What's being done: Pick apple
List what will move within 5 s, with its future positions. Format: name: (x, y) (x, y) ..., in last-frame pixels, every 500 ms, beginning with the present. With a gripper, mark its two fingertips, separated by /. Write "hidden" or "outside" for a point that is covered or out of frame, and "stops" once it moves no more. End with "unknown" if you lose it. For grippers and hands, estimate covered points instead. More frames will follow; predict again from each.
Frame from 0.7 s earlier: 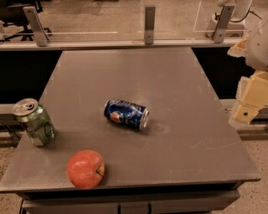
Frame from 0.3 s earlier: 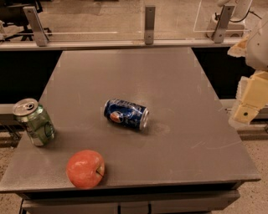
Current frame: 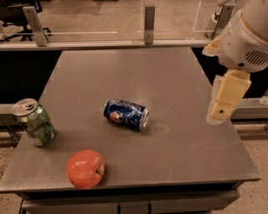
red apple: (85, 169) (85, 169) (85, 169) (85, 169) (85, 169) (85, 169) (85, 169) (85, 169) (85, 169) (84, 169) (80, 167)
robot gripper with yellow fingers: (214, 123)/(203, 52) (172, 130)/(152, 63) (153, 137)/(125, 70) (144, 144)/(110, 75) (134, 155)/(92, 85) (123, 168)/(72, 99) (112, 182)/(52, 112) (111, 180)/(53, 121) (111, 182)/(52, 129) (107, 185)/(51, 137) (98, 184)/(57, 148)

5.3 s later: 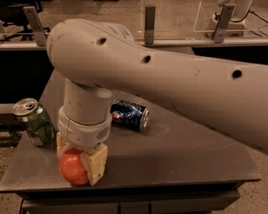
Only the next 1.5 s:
red apple: (78, 166) (78, 164) (81, 160) (91, 135)
robot gripper with yellow fingers: (92, 183)/(60, 155) (91, 181)/(60, 154) (94, 177)/(62, 150) (107, 152)/(72, 125)

